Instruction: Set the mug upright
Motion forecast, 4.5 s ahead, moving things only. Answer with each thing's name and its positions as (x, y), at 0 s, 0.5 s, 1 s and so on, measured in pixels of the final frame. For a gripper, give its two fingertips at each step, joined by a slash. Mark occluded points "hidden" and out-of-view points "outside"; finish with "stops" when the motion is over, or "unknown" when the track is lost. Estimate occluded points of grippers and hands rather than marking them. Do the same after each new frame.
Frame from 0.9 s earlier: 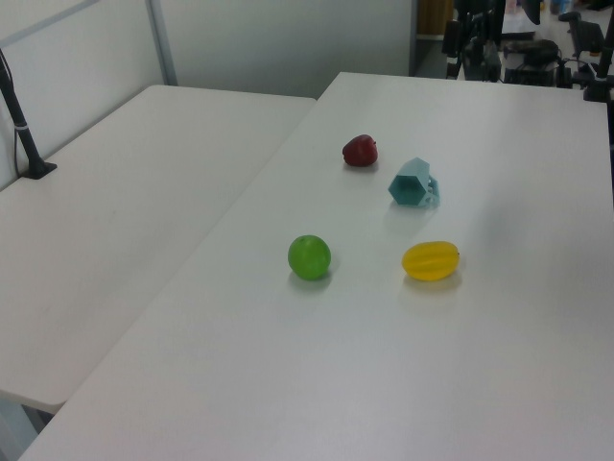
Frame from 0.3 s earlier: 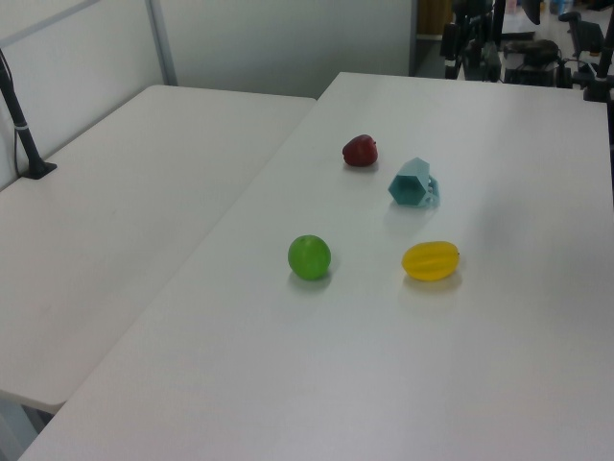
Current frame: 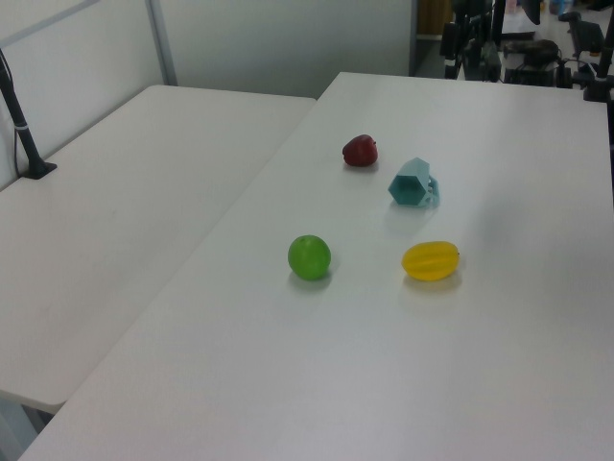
gripper: (473, 68)/(451, 79) (455, 90)/(438, 110) (424, 126)/(411, 155) (415, 152)/(405, 185) (413, 161)/(409, 180) (411, 161)/(409, 170) (414, 153)/(413, 155) (414, 159)/(414, 160) (416, 162)/(412, 168) (422, 139)/(410, 153)

